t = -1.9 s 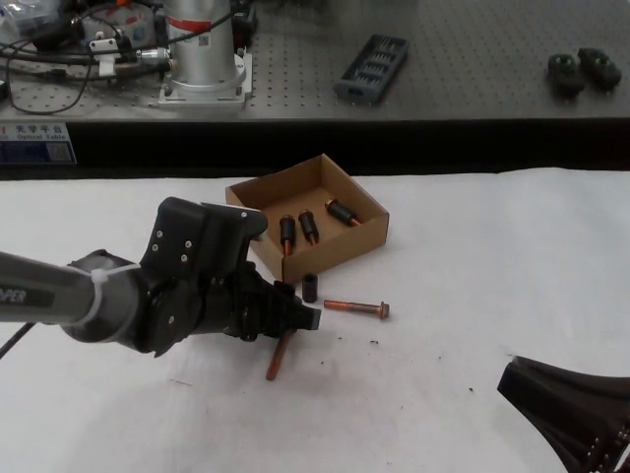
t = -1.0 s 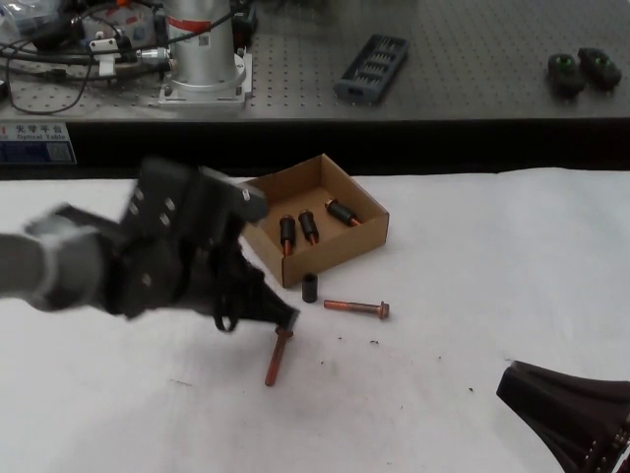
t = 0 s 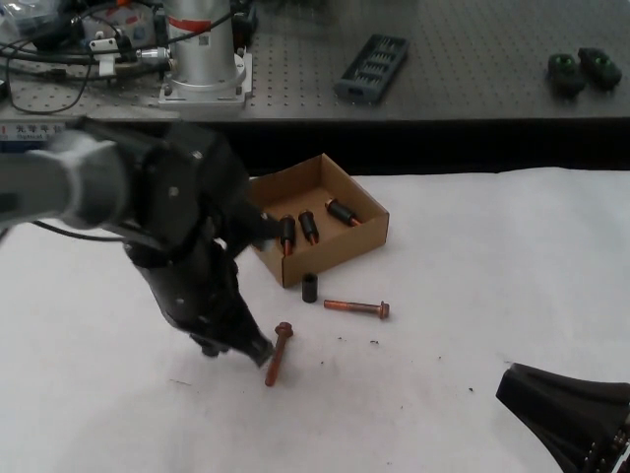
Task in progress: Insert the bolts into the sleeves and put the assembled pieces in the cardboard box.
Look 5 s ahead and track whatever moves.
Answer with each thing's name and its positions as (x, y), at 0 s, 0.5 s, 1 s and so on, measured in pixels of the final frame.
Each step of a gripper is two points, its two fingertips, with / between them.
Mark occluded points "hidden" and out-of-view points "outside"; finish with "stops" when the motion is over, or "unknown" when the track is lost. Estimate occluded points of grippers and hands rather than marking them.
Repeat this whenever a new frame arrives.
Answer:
black sleeve: hidden (211, 372) (213, 368) hidden hidden hidden hidden hidden (212, 352) (161, 320) (48, 300)
left gripper: (197, 337)/(215, 351) (203, 364)/(222, 377) (195, 355)/(233, 383) (212, 341)/(243, 364) (229, 327)/(252, 345) (240, 318)/(257, 333) (227, 326)/(245, 345) (215, 334)/(233, 357) (206, 346)/(224, 371) (154, 315)/(176, 337) (34, 297)/(72, 312)
right gripper: (514, 368)/(500, 391) (514, 370)/(499, 393) (514, 371)/(499, 394) (514, 371)/(499, 394) (514, 371)/(499, 394) (511, 369)/(497, 392) (499, 360)/(488, 381) (486, 350)/(478, 371) (423, 327)/(418, 345) (330, 283)/(324, 304) (329, 306)/(298, 332)

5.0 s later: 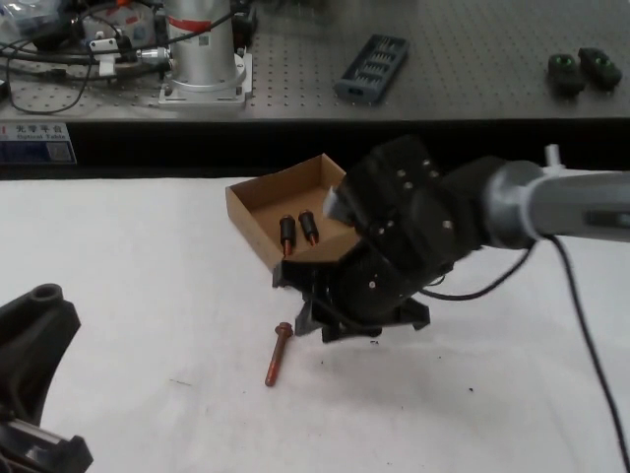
black sleeve: (48, 300) (42, 302) (36, 302) (27, 308) (119, 282) (211, 255) (312, 303) (366, 356) (375, 364) (376, 361) (377, 359)
copper bolt: (279, 353) (279, 353) (279, 355) (290, 340) (349, 294) (408, 249) (450, 252) (404, 290) (388, 304) (387, 309) (388, 311)
left gripper: (34, 297)/(72, 312) (29, 298)/(66, 314) (22, 298)/(60, 314) (12, 305)/(50, 319) (108, 278)/(138, 295) (204, 251)/(226, 270) (307, 295)/(323, 319) (363, 343)/(373, 372) (373, 350)/(381, 381) (372, 346)/(381, 377) (373, 344)/(382, 374)
right gripper: (329, 306)/(298, 332) (297, 330)/(266, 324) (293, 339)/(268, 335) (297, 321)/(277, 323) (363, 264)/(337, 279) (428, 207)/(397, 235) (475, 212)/(442, 243) (424, 253)/(398, 284) (408, 266)/(383, 296) (407, 270)/(382, 300) (408, 272)/(383, 303)

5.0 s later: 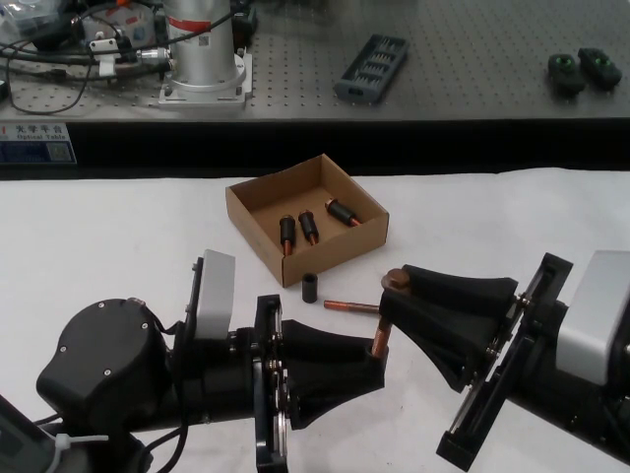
copper bolt: (388, 311) (376, 329) (377, 344) (377, 347) (347, 286) (310, 179) (299, 179) (299, 220) (298, 227) hidden (264, 236)
copper bolt with black sleeve: (309, 228) (309, 228) (309, 228) (309, 228) (309, 228) (309, 228) (309, 228) (309, 228) (309, 228) (315, 228) (322, 226)
left gripper: (373, 344)/(382, 374) (369, 321)/(381, 353) (370, 322)/(382, 353) (371, 319)/(384, 351) (341, 261)/(356, 284) (302, 162)/(320, 172) (291, 167)/(310, 173) (291, 209)/(309, 215) (289, 216)/(308, 223) (278, 221)/(318, 232) (263, 196)/(314, 209)
right gripper: (408, 272)/(383, 303) (393, 290)/(371, 319) (403, 276)/(360, 334) (416, 252)/(365, 327) (533, 229)/(467, 309) (614, 222)/(536, 293) (621, 221)/(540, 284) (623, 221)/(543, 282) (625, 221)/(544, 280) (626, 221)/(545, 278) (623, 222)/(552, 271)

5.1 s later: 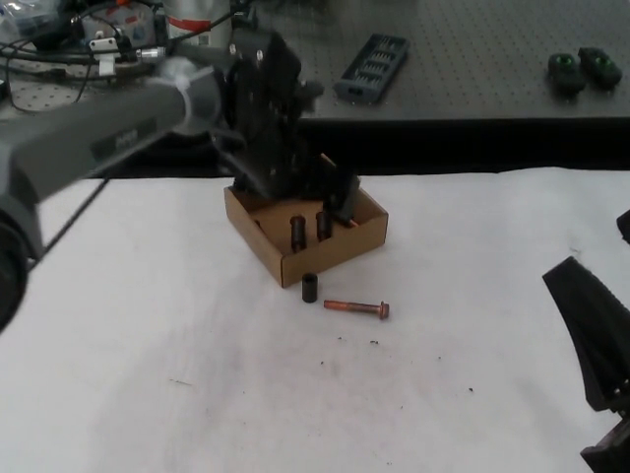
copper bolt: (357, 308) (357, 308) (357, 308) (357, 308) (357, 308) (357, 308) (357, 308) hidden hidden (260, 179) (174, 357)
left gripper: (260, 189)/(313, 203) (246, 123)/(308, 139) (187, 251)/(249, 278) (224, 284)/(274, 319) (298, 286)/(321, 330) (352, 275)/(358, 319) (369, 284)/(374, 328) (376, 300)/(380, 321) (329, 223)/(342, 239) (263, 144)/(286, 166) (167, 319)/(198, 345)
right gripper: (622, 223)/(554, 269) (614, 229)/(571, 256) (607, 236)/(584, 250) (607, 236)/(583, 251) (606, 236)/(583, 251) (606, 236)/(583, 251) (606, 236)/(583, 251) (610, 234)/(585, 249) (601, 236)/(578, 251) (531, 239)/(512, 255) (371, 264)/(357, 276)

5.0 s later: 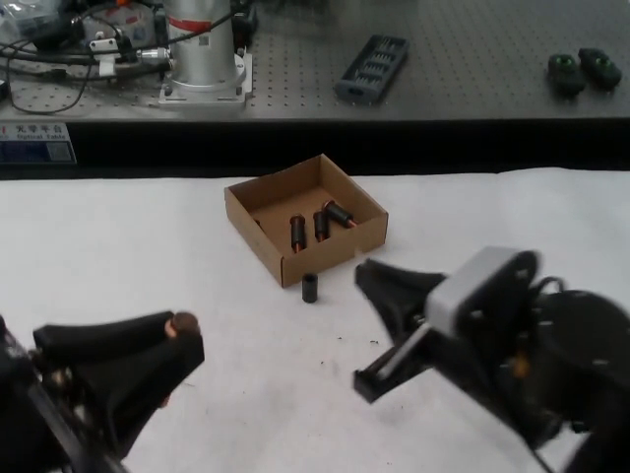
copper bolt: (174, 357) (172, 371) (173, 376) (173, 380) (174, 387) (174, 390) (174, 390) (174, 394) stops
black sleeve: (310, 288) hidden hidden hidden hidden hidden hidden hidden (411, 422) (408, 419) (403, 416)
left gripper: (167, 319)/(198, 345) (163, 338)/(194, 365) (164, 343)/(194, 370) (165, 348)/(195, 374) (166, 355)/(196, 382) (166, 358)/(196, 384) (166, 358)/(196, 384) (166, 362)/(196, 388) stops
right gripper: (371, 264)/(357, 276) (336, 260)/(298, 275) (334, 269)/(299, 284) (333, 278)/(300, 293) (327, 281)/(296, 296) (321, 286)/(298, 296) (367, 315)/(350, 325) (419, 376)/(401, 389) (435, 404)/(407, 422) (430, 398)/(393, 420) (418, 387)/(380, 413)

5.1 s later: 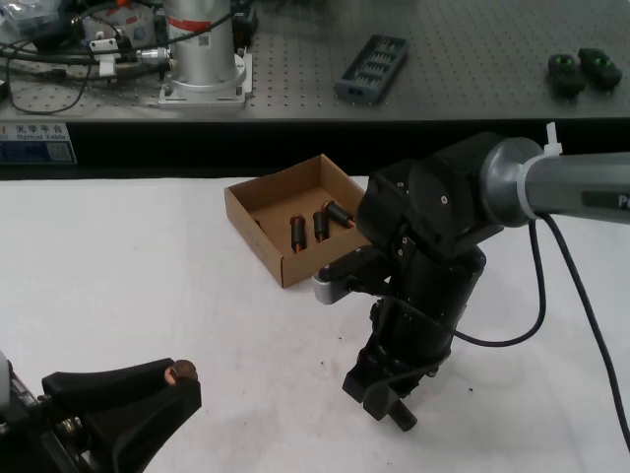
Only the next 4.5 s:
copper bolt: (174, 396) (174, 396) (154, 350) (119, 275) (203, 265) (280, 251) (310, 217) (326, 231) (341, 246) (350, 254)
black sleeve: (402, 415) (405, 414) hidden (364, 302) (392, 338) (390, 327) (372, 296) (362, 296) (352, 295) (345, 295)
left gripper: (166, 365)/(196, 391) (166, 365)/(196, 391) (143, 317)/(177, 339) (94, 239)/(135, 258) (175, 229)/(211, 249) (258, 217)/(289, 238) (294, 188)/(322, 203) (309, 200)/(337, 217) (324, 212)/(352, 231) (334, 219)/(361, 239)
right gripper: (415, 385)/(377, 412) (414, 404)/(391, 420) (387, 360)/(369, 373) (372, 301)/(352, 323) (397, 321)/(377, 351) (394, 309)/(374, 339) (375, 281)/(357, 307) (363, 281)/(347, 307) (351, 282)/(337, 308) (344, 282)/(331, 308)

